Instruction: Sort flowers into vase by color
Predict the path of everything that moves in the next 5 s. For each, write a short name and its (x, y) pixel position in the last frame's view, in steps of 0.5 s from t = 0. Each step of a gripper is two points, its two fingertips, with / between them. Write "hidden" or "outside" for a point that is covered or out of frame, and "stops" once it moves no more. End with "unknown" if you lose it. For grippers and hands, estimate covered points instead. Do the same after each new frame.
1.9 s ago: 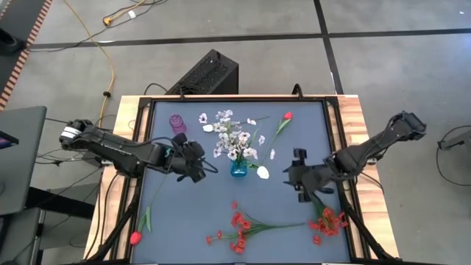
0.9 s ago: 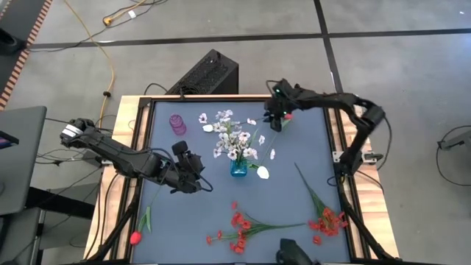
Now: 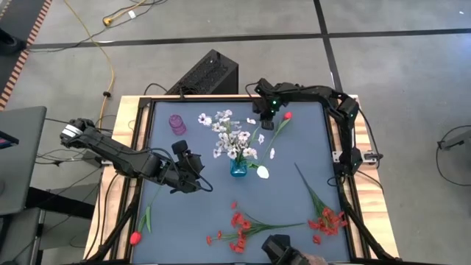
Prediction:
white tulip: (229, 122) (243, 119) (247, 131) (253, 141) (267, 135) (263, 132) (263, 132) (263, 132) (261, 120) (271, 114) (272, 147)
robot's left gripper: (201, 156)/(204, 165) (201, 160)/(204, 170) (201, 163)/(204, 173) (201, 162)/(204, 171) (202, 163)/(205, 173) (202, 163)/(205, 173) (202, 165)/(205, 174) (202, 164)/(205, 174) (202, 164)/(205, 174) (201, 164)/(205, 174) (210, 172)/(212, 183)
robot's right gripper: (267, 123)/(267, 123) (276, 124)/(276, 124) (284, 136)/(284, 136) (297, 156)/(297, 156) (301, 155)/(302, 154) (288, 154)/(292, 147) (274, 147)/(278, 139) (275, 146)/(277, 142) (276, 137)/(276, 137) (278, 124)/(278, 124) (290, 166)/(290, 166)

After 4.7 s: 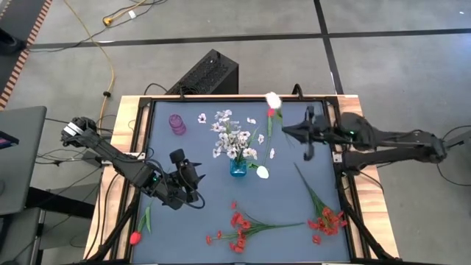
white tulip: (278, 113) (268, 170) (256, 215) (240, 208) (235, 202) (235, 201) (237, 198) (241, 198) (250, 197) (248, 174) (246, 170)
white tulip: (255, 169) (255, 169) (255, 169) (255, 169) (255, 169) (255, 169) (255, 169) (256, 168) (256, 164) (269, 144) (268, 141)
robot's left gripper: (202, 164)/(205, 174) (220, 186)/(220, 197) (229, 203)/(226, 214) (245, 201)/(244, 213) (247, 200)/(246, 209) (247, 203)/(247, 203) (247, 201)/(247, 201) (247, 199)/(247, 201) (236, 188)/(236, 197) (226, 180)/(226, 189) (226, 178)/(226, 186)
robot's right gripper: (282, 130)/(282, 130) (289, 192)/(289, 192) (260, 213)/(260, 213) (248, 208)/(248, 208) (244, 201)/(244, 201) (245, 205)/(243, 200) (242, 205)/(240, 197) (242, 201)/(242, 201) (245, 201)/(245, 200) (239, 176)/(239, 175) (236, 169)/(236, 168)

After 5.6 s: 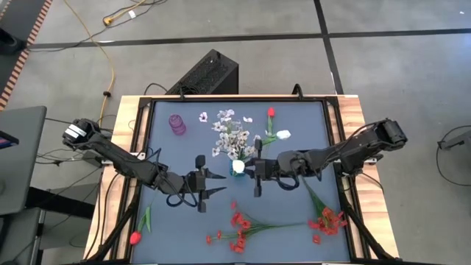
white tulip: (239, 169) (239, 167) (238, 164) (235, 161) (233, 160) (240, 165) (240, 161) (238, 162) stops
white tulip: (268, 141) (268, 141) (268, 141) (270, 142) (273, 145) (276, 146) (276, 148) (275, 149) stops
robot's right gripper: (233, 167)/(233, 167) (233, 165)/(233, 164) (235, 164)/(235, 163) (233, 162)/(233, 161) (234, 163)/(234, 162) (235, 165)/(235, 161) (240, 169)/(241, 159) (246, 183)/(244, 172) (254, 181)/(248, 173) (282, 178)/(274, 166) (305, 192)/(298, 181)

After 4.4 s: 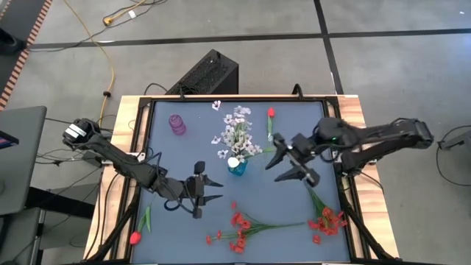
white tulip: (272, 150) (272, 150) (272, 150) (272, 150) (272, 150) (271, 149) (266, 151) (261, 150) stops
robot's right gripper: (274, 180)/(265, 169) (304, 185)/(296, 175) (288, 187)/(286, 176) (278, 168)/(278, 158) (267, 163)/(268, 154) (255, 159)/(256, 150) (253, 154)/(253, 152) (245, 156)/(245, 154) (245, 158)/(246, 155) (254, 169)/(254, 160) (275, 194)/(269, 183)

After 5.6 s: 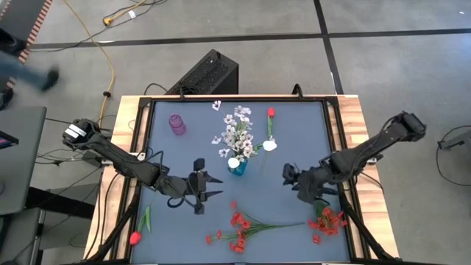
red poppy bunch: (323, 213) (323, 213) (321, 215) (304, 220) (283, 203) (261, 202) (252, 201) (247, 198) (239, 196) (213, 180) (192, 119)
robot's left gripper: (223, 182)/(223, 190) (222, 178)/(223, 186) (223, 177)/(224, 185) (223, 177)/(224, 185) (231, 188)/(231, 197) (247, 202)/(246, 210) (249, 199)/(248, 207) (249, 201)/(249, 205) (248, 203)/(248, 203) (228, 190)/(228, 190) (197, 134)/(197, 134)
robot's right gripper: (292, 190)/(284, 184) (312, 184)/(302, 186) (310, 189)/(304, 191) (293, 194)/(292, 194) (277, 199)/(277, 199) (258, 203)/(258, 202) (246, 203)/(246, 202) (246, 203)/(245, 201) (255, 202)/(253, 196) (273, 204)/(269, 195) (271, 204)/(267, 195)

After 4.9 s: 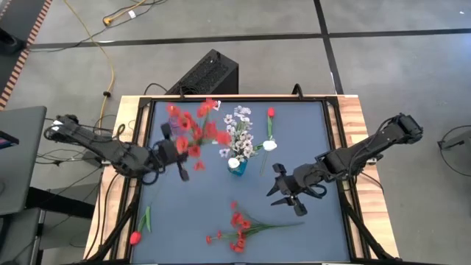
red poppy bunch: (196, 131) (180, 92) (165, 83) (160, 83) (163, 84) (163, 92) (163, 100) (170, 106) stops
robot's left gripper: (202, 142)/(202, 142) (188, 111)/(188, 111) (169, 104)/(169, 104) (167, 103)/(167, 103) (171, 105)/(171, 105) (171, 110)/(171, 110) (172, 113)/(175, 115) (174, 118)/(178, 121) (170, 126)/(173, 129) (172, 147)/(175, 149) (180, 169)/(182, 172)

